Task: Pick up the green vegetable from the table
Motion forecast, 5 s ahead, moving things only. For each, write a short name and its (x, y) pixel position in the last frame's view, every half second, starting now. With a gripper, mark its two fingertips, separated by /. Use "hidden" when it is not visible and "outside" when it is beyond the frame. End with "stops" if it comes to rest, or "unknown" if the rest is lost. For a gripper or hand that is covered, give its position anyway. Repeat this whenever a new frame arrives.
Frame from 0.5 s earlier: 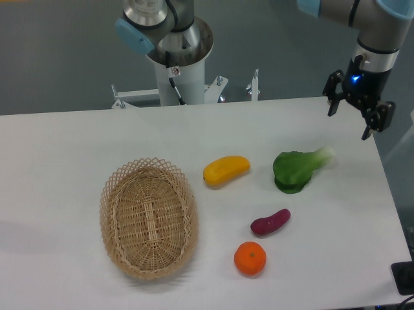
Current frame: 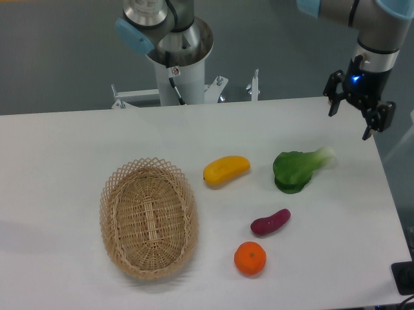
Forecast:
green bok choy: (299, 169) (299, 169) (299, 169) (299, 169) (299, 169) (299, 169) (299, 169) (300, 170) (300, 168) (301, 163) (293, 157)
gripper: (365, 137)/(334, 115) (365, 135)/(335, 113) (372, 128)/(348, 103) (367, 145)/(346, 121) (345, 151)/(324, 128) (337, 158)/(315, 137) (331, 163)/(310, 141) (328, 162)/(314, 148) (333, 159)/(324, 150) (340, 154)/(329, 146) (320, 145)/(307, 138)

